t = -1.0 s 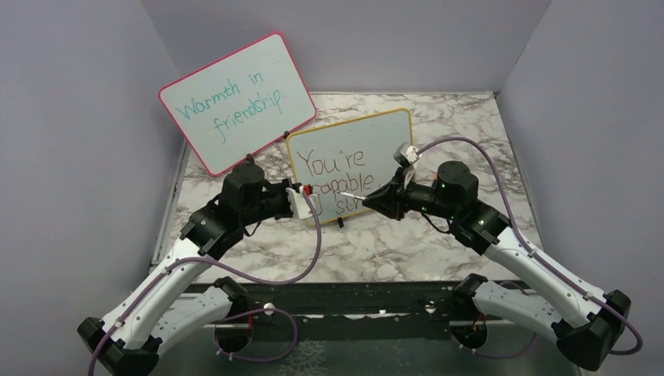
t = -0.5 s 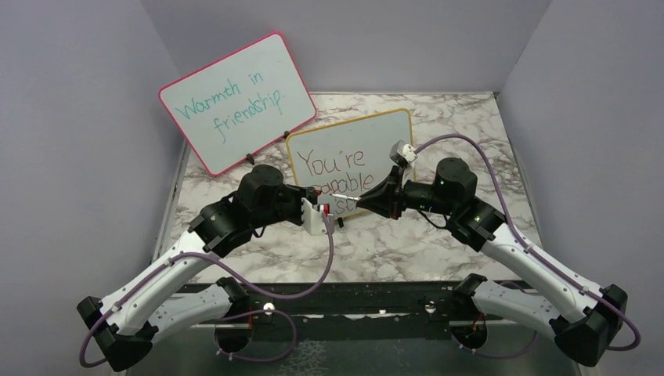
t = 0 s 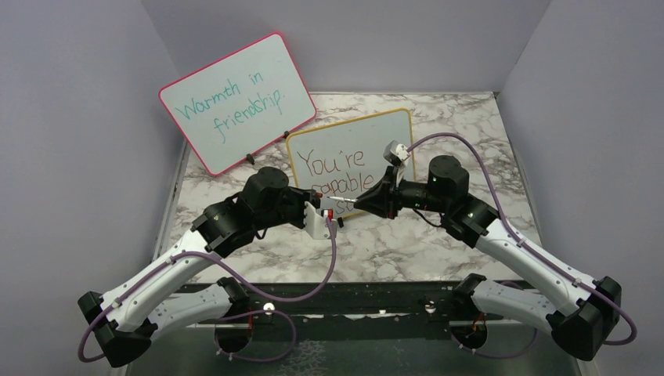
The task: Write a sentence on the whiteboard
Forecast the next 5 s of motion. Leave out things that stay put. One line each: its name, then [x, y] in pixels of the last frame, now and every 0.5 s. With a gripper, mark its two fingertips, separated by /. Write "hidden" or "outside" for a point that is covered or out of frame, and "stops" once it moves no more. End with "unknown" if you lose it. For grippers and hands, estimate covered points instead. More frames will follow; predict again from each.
robot's left gripper: [316, 194]/[316, 196] [318, 194]/[318, 196] [319, 195]/[319, 197] [319, 195]/[319, 197] [319, 195]/[319, 197] [320, 195]/[319, 197] [321, 196]/[320, 198] [324, 197]/[324, 199] [326, 201]/[326, 204] [337, 190]/[335, 205] [313, 158]/[332, 179]

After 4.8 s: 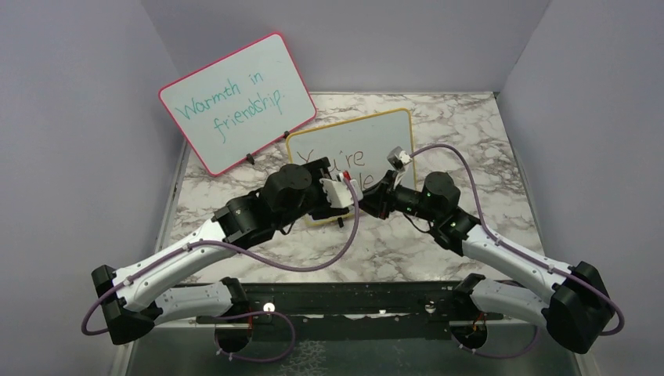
white marker pen: hidden [354, 194] [358, 191] [359, 190] [362, 189] [361, 190] [368, 182] [421, 186] hidden hidden [452, 207]
red-brown marker cap: hidden [333, 185] [337, 181] [338, 180] [342, 177] [340, 179] [349, 168] [416, 170] hidden hidden hidden
robot's left gripper: [325, 166]/[336, 194] [308, 154]/[327, 167] [328, 165]/[335, 171] [335, 171]/[338, 175] [344, 172]/[344, 173] [344, 173]/[344, 174] [321, 174]/[332, 181] [266, 169]/[297, 173] [234, 171]/[267, 168] [230, 173]/[264, 170] [215, 180]/[247, 173]
robot's right gripper: [350, 199]/[352, 198] [353, 196]/[355, 194] [355, 192]/[356, 190] [354, 191]/[355, 189] [356, 190]/[356, 188] [355, 189]/[356, 187] [360, 183]/[361, 182] [421, 183]/[424, 183] [456, 195]/[459, 196] [451, 201]/[460, 206] [461, 177]/[478, 187]

